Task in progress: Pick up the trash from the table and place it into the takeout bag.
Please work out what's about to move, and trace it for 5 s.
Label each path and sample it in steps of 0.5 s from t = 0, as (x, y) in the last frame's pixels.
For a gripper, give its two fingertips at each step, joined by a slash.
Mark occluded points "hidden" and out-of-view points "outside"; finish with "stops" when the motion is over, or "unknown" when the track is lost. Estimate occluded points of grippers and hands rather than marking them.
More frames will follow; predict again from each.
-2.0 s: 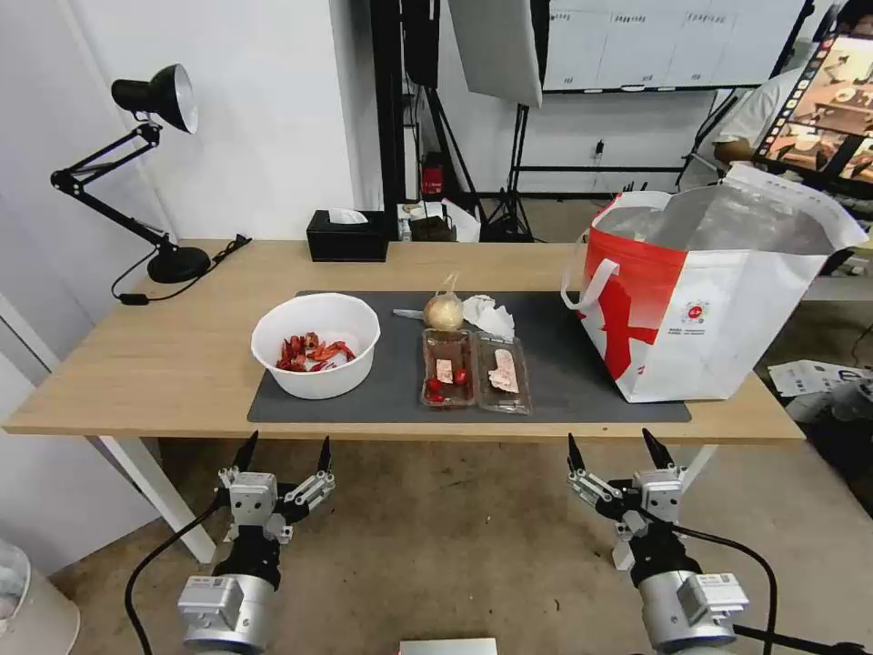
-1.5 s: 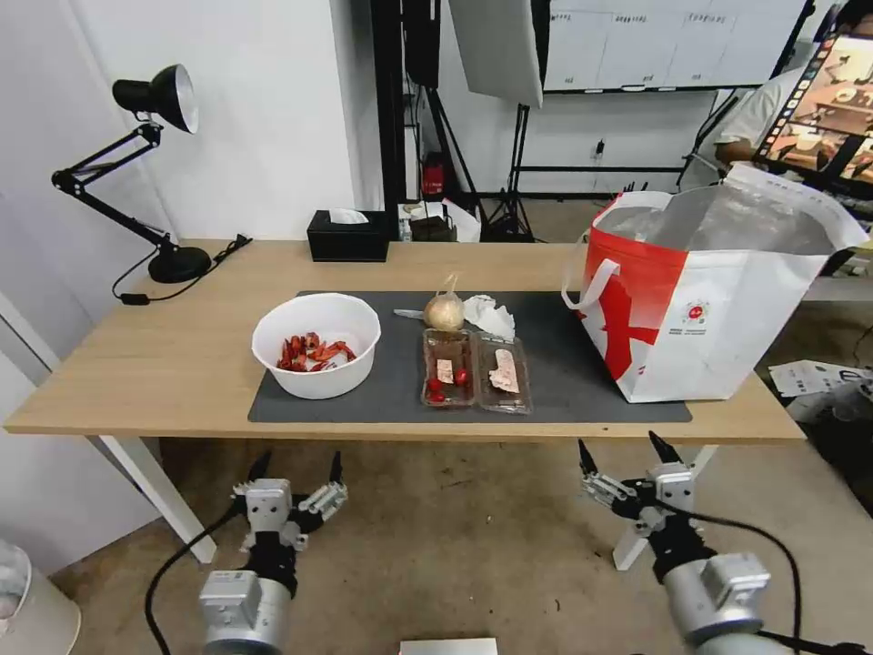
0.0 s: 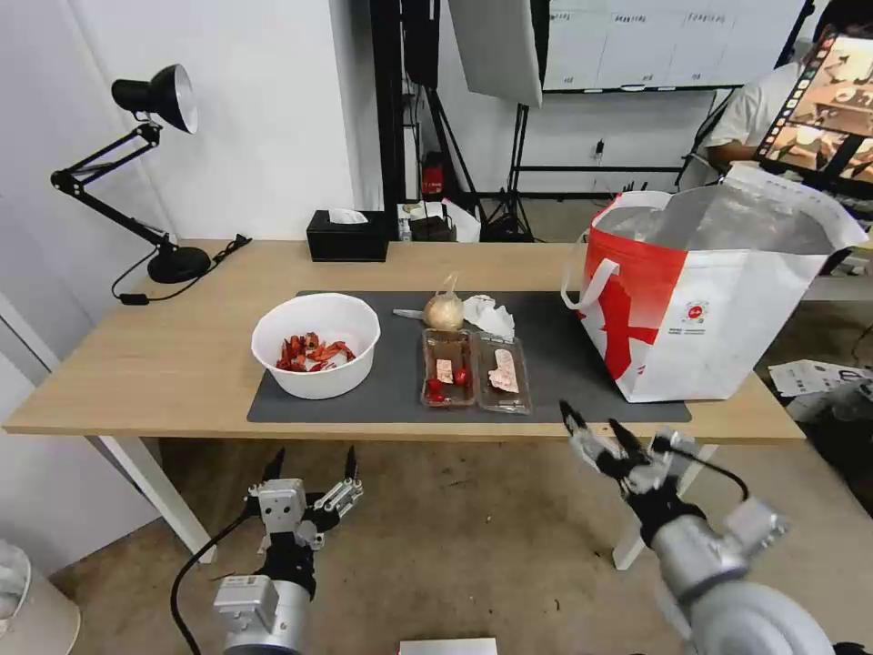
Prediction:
clear plastic clamshell container: (475, 371) (475, 371) (475, 371) (474, 370) (474, 367) (473, 365) (459, 364) (447, 364) stops
robot's left gripper: (281, 453)/(353, 449) (270, 459)/(343, 455) (268, 464)/(340, 460) (267, 466)/(339, 462) (268, 466)/(340, 461) (268, 466)/(339, 461) (267, 466)/(339, 461) (260, 463)/(332, 458) (261, 453)/(332, 446) (267, 445)/(333, 435) (253, 440)/(316, 422)
robot's right gripper: (619, 424)/(566, 414) (526, 419)/(509, 372) (496, 418)/(480, 370) (493, 416)/(477, 368) (496, 413)/(481, 365) (507, 402)/(491, 356) (495, 344)/(472, 308) (451, 361)/(427, 320) (459, 289)/(421, 284) (417, 315)/(409, 323) (408, 327)/(408, 327)

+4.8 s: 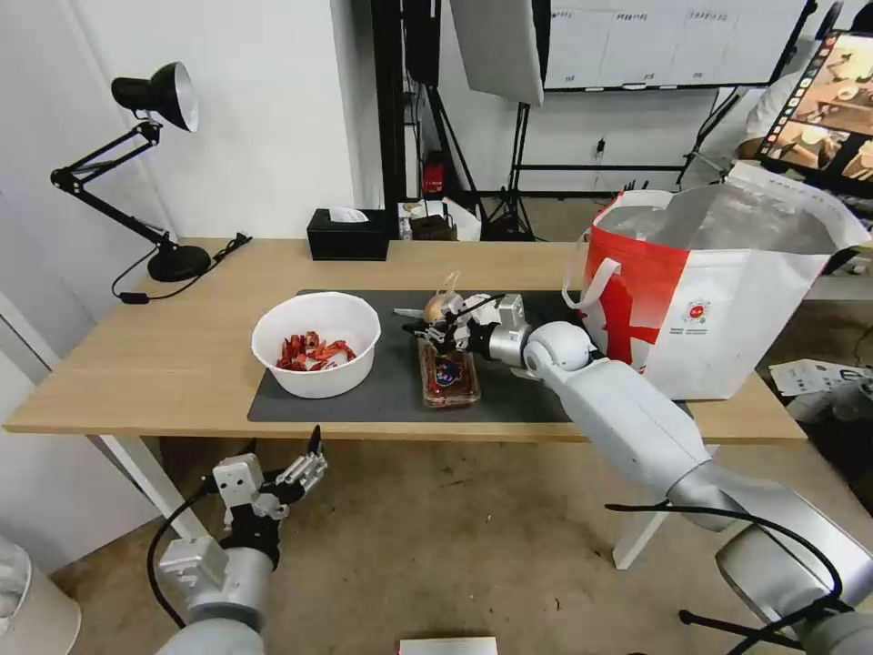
clear plastic clamshell container: (447, 367) (447, 367) (447, 367) (447, 367) (447, 367) (447, 367) (449, 367) (451, 366) (454, 366) (452, 344) (500, 238)
robot's left gripper: (256, 445)/(323, 431) (279, 423)/(336, 406) (356, 388)/(386, 355) (396, 391)/(427, 360) (413, 395)/(446, 367) (419, 393)/(453, 364) (424, 391)/(453, 367) (434, 386)/(443, 378) (443, 382)/(443, 382) (443, 372)/(444, 372) (419, 270)/(419, 270)
robot's right gripper: (405, 327)/(405, 327) (417, 332)/(417, 332) (422, 332)/(422, 332) (426, 331)/(426, 331) (433, 335)/(433, 335) (435, 343)/(435, 343) (434, 345)/(434, 345) (437, 346)/(437, 346) (439, 348)/(439, 348) (449, 332)/(448, 332) (558, 327)/(528, 334)

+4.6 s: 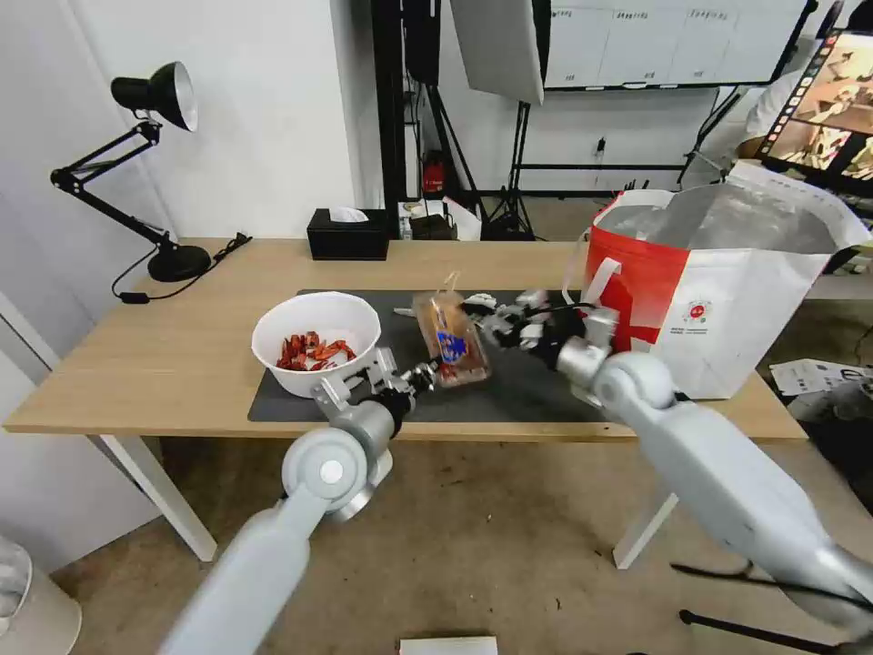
clear plastic clamshell container: (452, 338) (512, 213) (590, 119) (708, 147) hidden hidden hidden hidden hidden hidden hidden
robot's left gripper: (442, 366)/(442, 366) (425, 241)/(425, 241) (598, 116)/(599, 116) (656, 192)/(656, 192) (678, 170)/(703, 186) (547, 209)/(603, 235) (413, 284)/(471, 309) (310, 362)/(374, 381) (275, 427)/(338, 438) (281, 432)/(344, 442) (283, 433)/(345, 443)
robot's right gripper: (456, 316)/(451, 320) (567, 348)/(531, 357) (567, 391)/(516, 403) (567, 405)/(516, 419) (573, 413)/(522, 427) (600, 406)/(546, 417) (614, 399)/(556, 409) (655, 401)/(589, 407) (652, 429)/(587, 432) (647, 444)/(582, 447) (639, 445)/(576, 450)

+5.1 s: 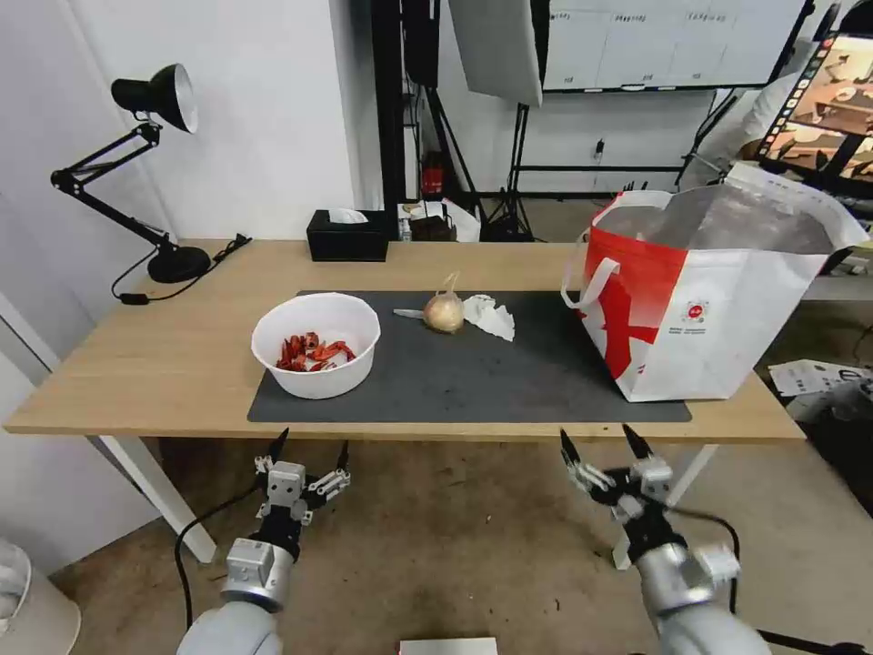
crumpled white tissue: (490, 317) (490, 317) (490, 317) (490, 317) (486, 311) (488, 307) (581, 205) (676, 167) hidden hidden hidden
robot's left gripper: (284, 433)/(346, 443) (278, 429)/(341, 439) (273, 435)/(335, 444) (273, 435)/(335, 444) (274, 429)/(338, 438) (279, 430)/(341, 439) (279, 425)/(344, 433) (289, 419)/(355, 429) (286, 419)/(353, 429) (288, 418)/(354, 429) (288, 408)/(355, 417)
robot's right gripper: (637, 443)/(574, 447) (539, 328)/(491, 337) (526, 297)/(481, 304) (514, 310)/(473, 317) (501, 315)/(482, 318) (495, 309)/(495, 309) (549, 224)/(549, 224) (723, 139)/(722, 139) (729, 207)/(724, 207) (753, 203)/(701, 212) (706, 217)/(636, 224)

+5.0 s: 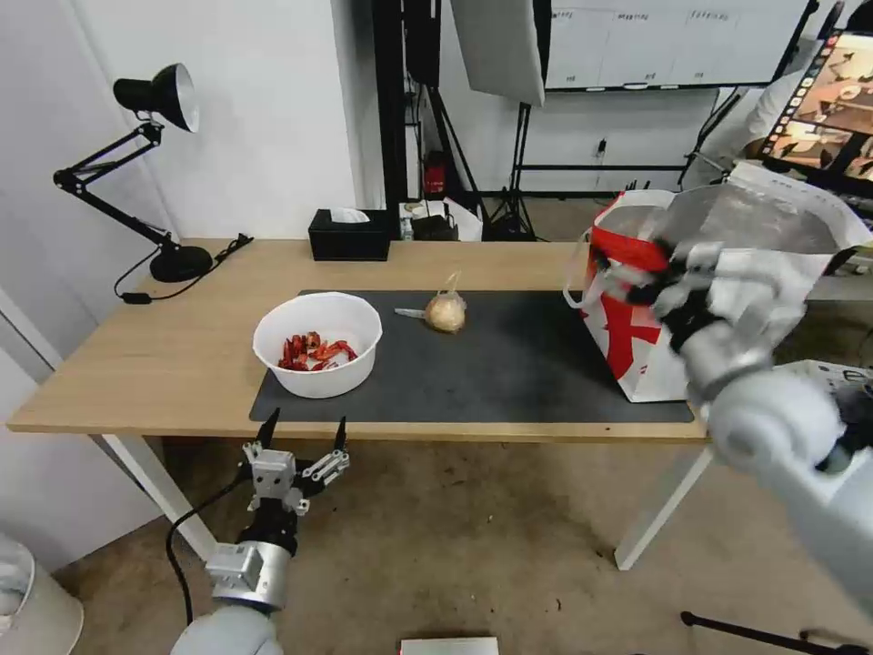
round tan food scrap in plastic wrap: (443, 311) (443, 311) (443, 311) (443, 311) (443, 311) (443, 311) (443, 311) (443, 311) (442, 309) (445, 303) (495, 258)
robot's left gripper: (288, 408)/(355, 417) (276, 427)/(343, 434) (281, 437)/(347, 445) (282, 438)/(347, 445) (282, 438)/(348, 446) (284, 428)/(350, 437) (275, 437)/(341, 443) (275, 440)/(341, 446) (278, 441)/(343, 448) (280, 443)/(345, 449) (278, 436)/(344, 442)
robot's right gripper: (706, 217)/(636, 224) (654, 364)/(592, 373) (642, 424)/(582, 431) (641, 429)/(582, 436) (637, 432)/(578, 438) (564, 336)/(515, 343) (485, 274)/(441, 279) (465, 290)/(424, 300) (463, 303)/(422, 315) (452, 306)/(434, 311) (482, 252)/(478, 254)

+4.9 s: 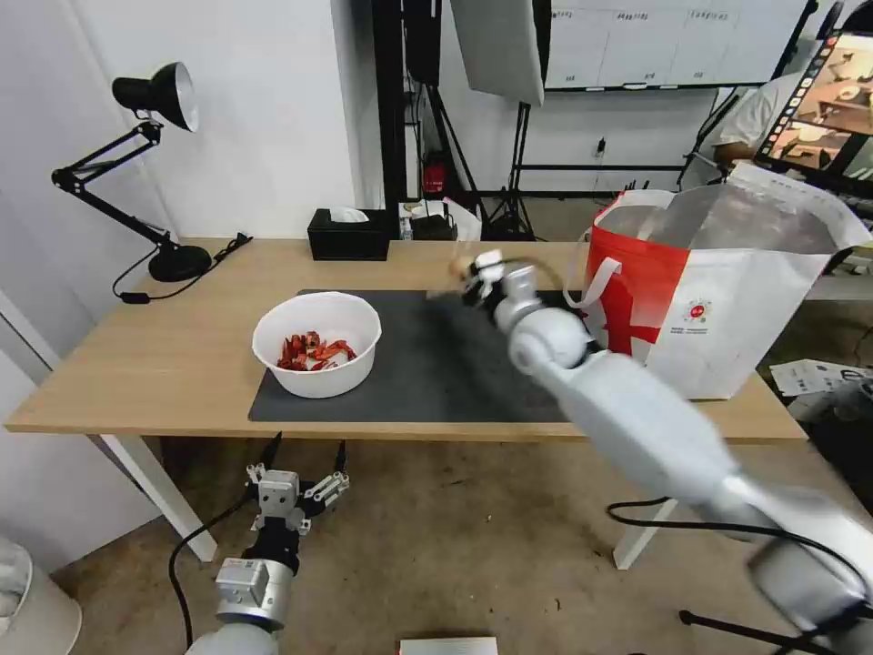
round tan food scrap in plastic wrap: (467, 272) (608, 206) (694, 196) hidden hidden hidden hidden hidden hidden hidden hidden
robot's left gripper: (278, 437)/(344, 443) (285, 433)/(352, 439) (298, 429)/(366, 438) (301, 429)/(369, 439) (302, 429)/(370, 439) (311, 422)/(379, 436) (290, 439)/(361, 447) (296, 460)/(365, 469) (298, 466)/(368, 475) (298, 468)/(368, 477) (214, 399)/(283, 386)
robot's right gripper: (464, 274)/(460, 276) (615, 204)/(609, 204) (701, 197)/(694, 197) (720, 212)/(684, 209) (742, 214)/(671, 210) (686, 198)/(623, 190) (603, 285)/(548, 300) (632, 431)/(576, 441) (619, 439)/(563, 448) stops

